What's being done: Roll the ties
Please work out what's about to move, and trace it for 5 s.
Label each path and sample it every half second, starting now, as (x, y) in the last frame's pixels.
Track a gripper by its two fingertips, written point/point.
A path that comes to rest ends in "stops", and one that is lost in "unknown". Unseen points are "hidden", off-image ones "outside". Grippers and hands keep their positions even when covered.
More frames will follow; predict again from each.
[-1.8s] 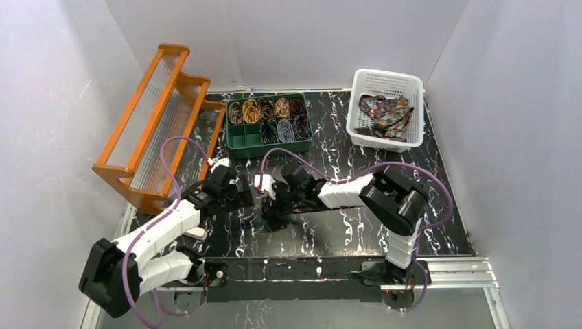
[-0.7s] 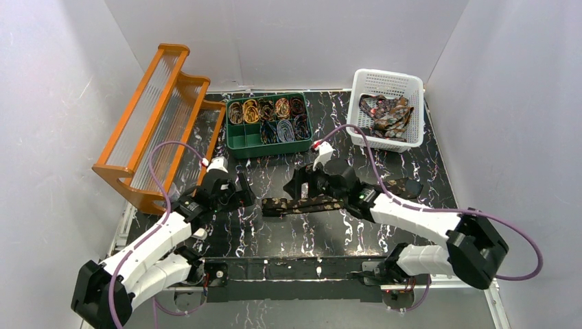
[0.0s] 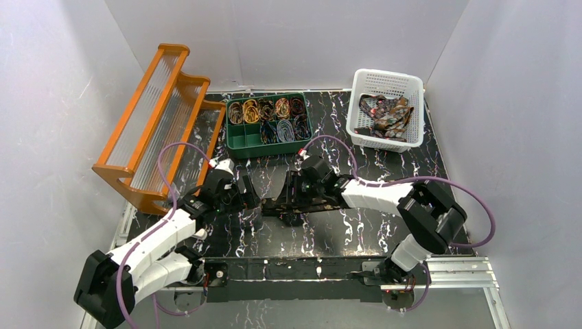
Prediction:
robot's left gripper: (240, 206)/(261, 200) (247, 207)/(267, 201) (258, 210)/(275, 204) (265, 209)/(275, 205) (268, 209)/(272, 207) (269, 207)/(270, 206) (265, 204)/(267, 203) (265, 204)/(267, 203) (264, 204)/(266, 203) (262, 204)/(264, 203) (257, 200)/(259, 200)
robot's right gripper: (276, 202)/(287, 203) (287, 205)/(294, 206) (288, 206)/(293, 207) (287, 205)/(291, 206) (286, 205)/(290, 206) (284, 206)/(291, 207) (290, 199)/(304, 190) (290, 211)/(296, 188) (289, 210)/(292, 197) (290, 217)/(294, 203) (279, 195)/(292, 185)

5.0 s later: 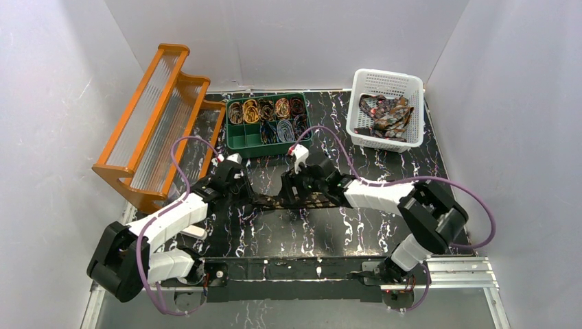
robot's left gripper: (257, 200)/(258, 199) (254, 197)/(256, 196) (253, 197)/(256, 196) (254, 195)/(257, 195) (254, 195)/(257, 195) (266, 196)/(269, 196) (279, 200)/(291, 202) (284, 190)/(303, 191) (238, 196)/(260, 191) (232, 200)/(255, 194) (232, 201)/(255, 195)
robot's right gripper: (279, 195)/(293, 185) (280, 201)/(294, 194) (276, 202)/(291, 198) (286, 193)/(304, 191) (311, 186)/(331, 191) (317, 181)/(337, 188) (318, 184)/(338, 191) (313, 182)/(333, 184) (281, 208)/(292, 187) (265, 207)/(271, 184) (267, 210)/(268, 197)

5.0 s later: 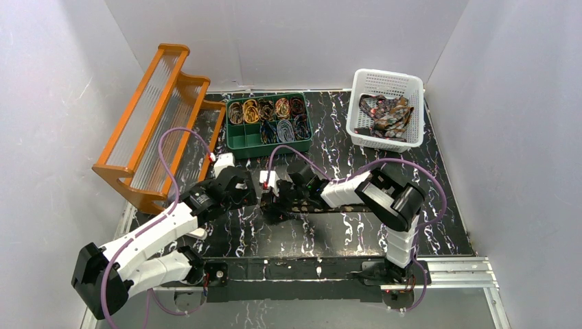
robot's left gripper: (232, 201)/(255, 195) (235, 210)/(258, 205) (234, 210)/(257, 203) (227, 209)/(250, 200) (231, 210)/(254, 202) (239, 208)/(262, 201) (244, 210)/(266, 204) (246, 212)/(268, 207) (250, 214)/(271, 208) (257, 212)/(274, 204) (260, 212)/(275, 203)
robot's right gripper: (267, 210)/(268, 197) (270, 226)/(270, 205) (276, 204)/(290, 185) (268, 207)/(272, 205) (270, 210)/(274, 209) (274, 199)/(286, 195) (286, 212)/(299, 211) (283, 209)/(294, 209) (287, 206)/(294, 207) stops

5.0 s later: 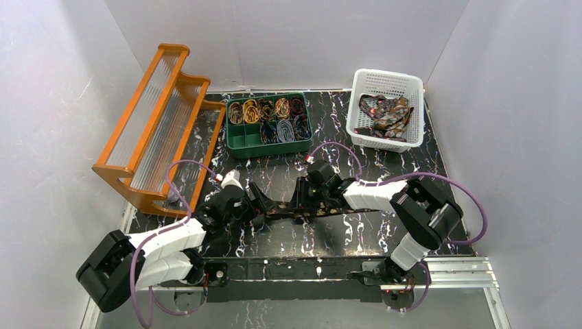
dark patterned tie: (328, 208) (328, 208) (328, 208) (328, 208) (325, 208) (319, 206) stops
robot's left gripper: (260, 212)/(275, 203) (265, 213)/(275, 206) (270, 212)/(276, 208) (272, 210)/(276, 209) (268, 206)/(272, 204) (261, 204)/(265, 202) (258, 199)/(262, 199) (262, 198)/(266, 198) (270, 200)/(274, 201) (282, 204)/(294, 206) (295, 196)/(315, 199)
robot's right gripper: (288, 207)/(294, 209) (288, 207)/(294, 208) (288, 207)/(294, 208) (287, 208)/(293, 209) (284, 199)/(294, 199) (299, 201)/(309, 200) (292, 205)/(302, 204) (313, 187)/(324, 189) (327, 186)/(339, 190) (330, 188)/(342, 193) (325, 190)/(340, 194)

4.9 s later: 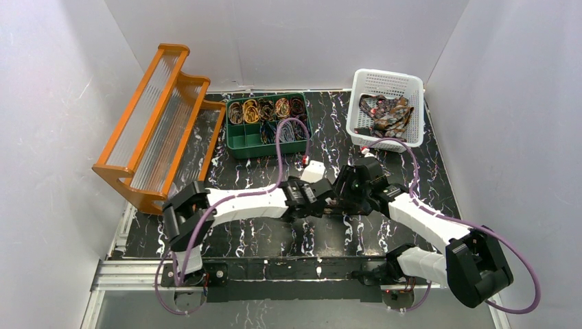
robot's left gripper: (297, 203)/(316, 206) (263, 192)/(286, 190) (243, 198)/(266, 193) (241, 199)/(265, 194) (240, 201)/(264, 197) (243, 203)/(266, 198) (243, 204)/(266, 199) (234, 202)/(256, 194) (243, 205)/(265, 199) (256, 206)/(277, 202) (261, 207)/(281, 203)
robot's right gripper: (329, 190)/(342, 195) (303, 193)/(319, 182) (287, 213)/(294, 190) (285, 217)/(288, 193) (286, 213)/(286, 199) (290, 220)/(293, 197) (290, 194)/(307, 187) (278, 196)/(284, 196) (281, 203)/(289, 203) (281, 198)/(291, 198) (292, 203)/(300, 204)

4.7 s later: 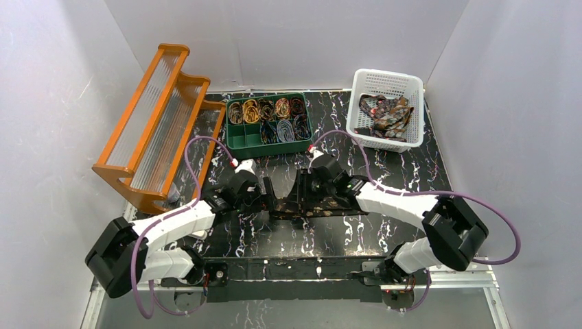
dark patterned tie: (318, 208) (318, 208) (318, 208) (318, 208) (318, 208) (318, 208) (318, 208) (316, 205) (312, 203) (308, 204) (305, 204)
robot's left gripper: (259, 207)/(279, 202) (261, 208)/(281, 204) (267, 209)/(285, 204) (270, 211)/(285, 204) (274, 211)/(286, 205) (276, 210)/(288, 205) (278, 209)/(286, 206) (277, 206)/(283, 204) (270, 200)/(278, 197) (261, 197)/(269, 197) (259, 197)/(266, 198)
robot's right gripper: (287, 198)/(297, 199) (294, 204)/(301, 204) (295, 205)/(300, 206) (295, 205)/(300, 205) (296, 204)/(300, 205) (295, 205)/(300, 205) (294, 205)/(299, 206) (294, 199)/(303, 200) (310, 200)/(318, 200) (305, 199)/(314, 199) (313, 187)/(324, 188)

